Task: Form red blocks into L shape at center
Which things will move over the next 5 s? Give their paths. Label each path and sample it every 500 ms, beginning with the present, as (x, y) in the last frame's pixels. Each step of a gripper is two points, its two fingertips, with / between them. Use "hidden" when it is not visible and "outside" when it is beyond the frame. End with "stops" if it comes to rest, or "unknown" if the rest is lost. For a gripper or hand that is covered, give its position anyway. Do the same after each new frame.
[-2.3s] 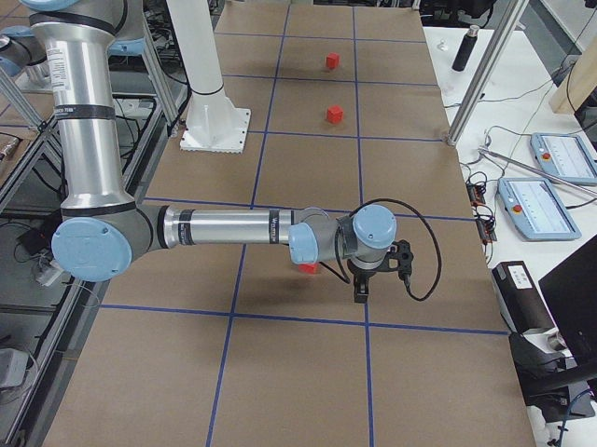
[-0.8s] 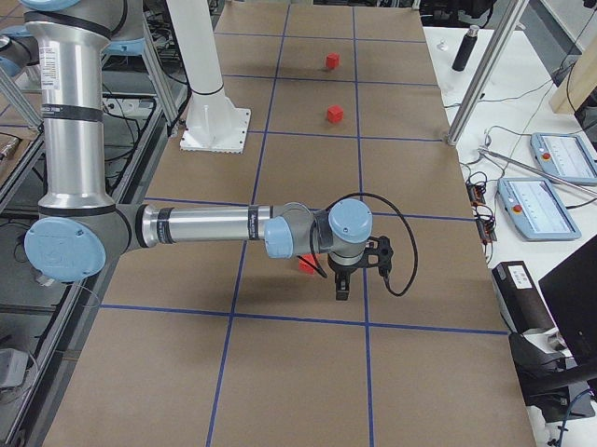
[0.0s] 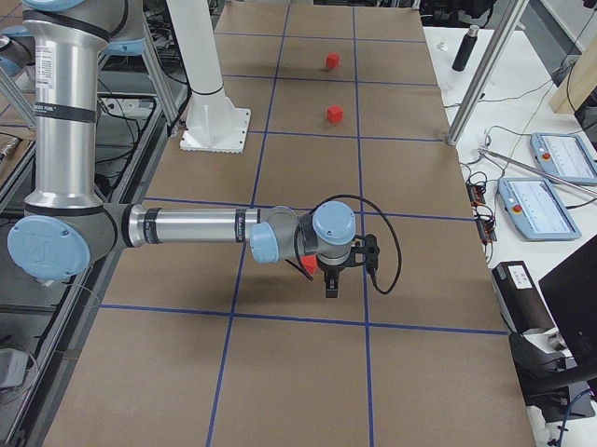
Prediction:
red block: (309, 264) (309, 264) (309, 264) (309, 264) (309, 264) (310, 263) (312, 252) (326, 201) (332, 166) (332, 145) (331, 126)
robot's right gripper: (329, 256)/(329, 287) (319, 242)/(313, 268) (311, 242)/(301, 265) (309, 243)/(300, 265) (311, 244)/(302, 266) (311, 248)/(303, 269) (311, 249)/(305, 264) (330, 202)/(324, 214) (334, 147)/(329, 157) (333, 125)/(329, 134) (330, 120)/(327, 128)

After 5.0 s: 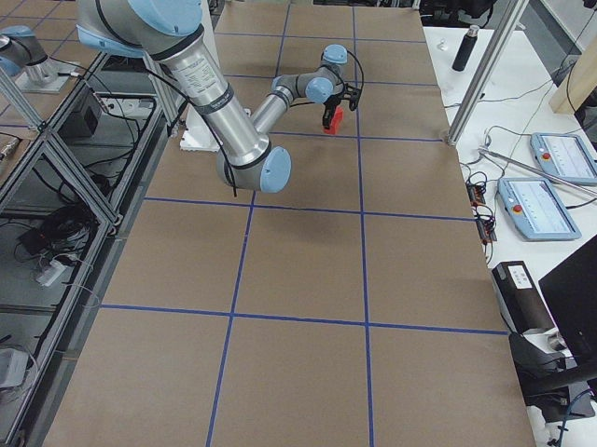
robot's left gripper: (325, 0)/(324, 6) (325, 0)/(324, 6) (325, 1)/(324, 6) (325, 1)/(324, 6) (325, 1)/(324, 6) (325, 1)/(325, 6) (329, 4)/(330, 9) (331, 26)/(337, 30) (328, 56)/(333, 64) (326, 86)/(332, 97) (326, 99)/(335, 109)
robot's right gripper: (330, 120)/(327, 128) (326, 120)/(324, 129) (323, 123)/(321, 131) (321, 124)/(320, 132) (322, 124)/(320, 132) (322, 119)/(321, 132) (327, 117)/(325, 132) (336, 141)/(333, 159) (345, 177)/(345, 199) (346, 186)/(347, 208) (346, 187)/(347, 210)

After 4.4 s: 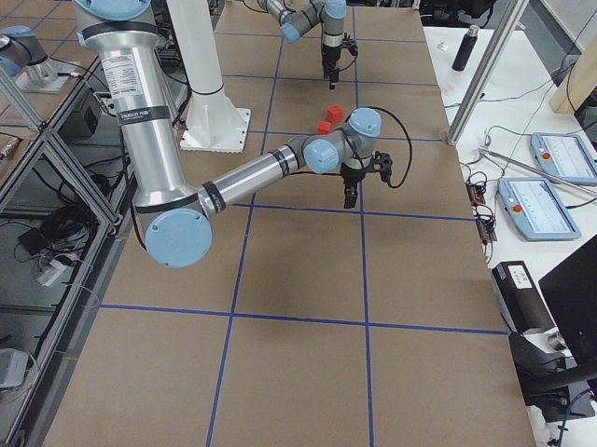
red block: (335, 114) (335, 114) (335, 114) (335, 114) (335, 114) (335, 114) (339, 113) (348, 113) hidden hidden hidden
robot's left gripper: (326, 83)/(332, 94) (325, 97)/(334, 108) (328, 105)/(338, 114) (330, 106)/(341, 115) (330, 107)/(341, 117) (331, 109)/(341, 118) (335, 112)/(341, 118) (348, 110)/(351, 117) (354, 116)/(356, 124) (352, 124)/(353, 132) (347, 125)/(348, 133)

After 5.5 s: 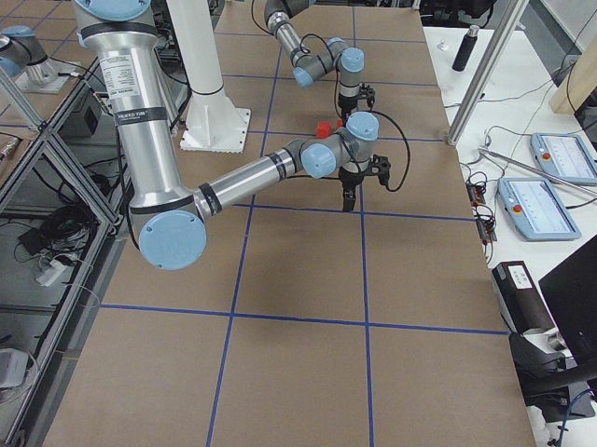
robot's left gripper: (343, 126)/(344, 134) (342, 126)/(342, 134) (338, 125)/(338, 133) (335, 127)/(335, 135) (333, 129)/(333, 136) (333, 128)/(333, 136) (333, 128)/(332, 136) (333, 120)/(333, 133) (327, 92)/(327, 103) (333, 55)/(329, 66) (340, 42)/(332, 52)

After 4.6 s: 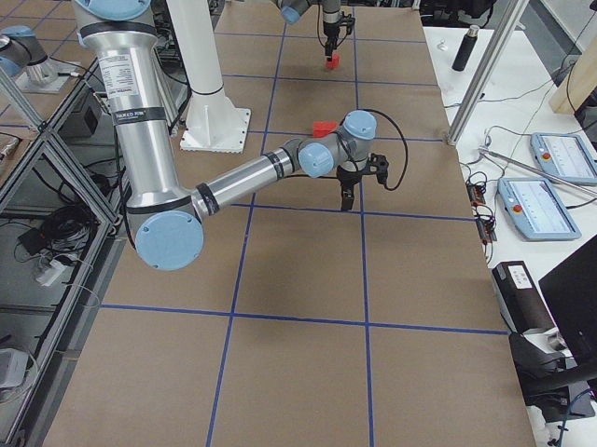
red block: (332, 61) (332, 61) (332, 61) (332, 61) (332, 61) (332, 61) (332, 60) (332, 58) (335, 55) (334, 72) (333, 88)
robot's left gripper: (334, 52)/(330, 63) (340, 42)/(332, 52) (340, 50)/(333, 59) (340, 52)/(333, 61) (340, 52)/(334, 61) (340, 55)/(333, 64) (340, 58)/(335, 65) (338, 58)/(335, 62) (339, 53)/(340, 58) (334, 63)/(341, 67) (329, 87)/(338, 90)

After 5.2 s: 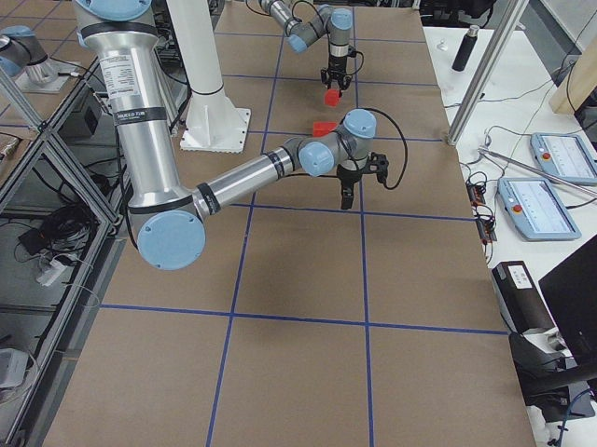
red block: (332, 97) (336, 107) (336, 112) (334, 115) (332, 117) stops
robot's left gripper: (331, 97)/(341, 100) (333, 106)/(345, 108) (329, 110)/(341, 111) (327, 113)/(338, 114) (326, 115)/(337, 116) stops

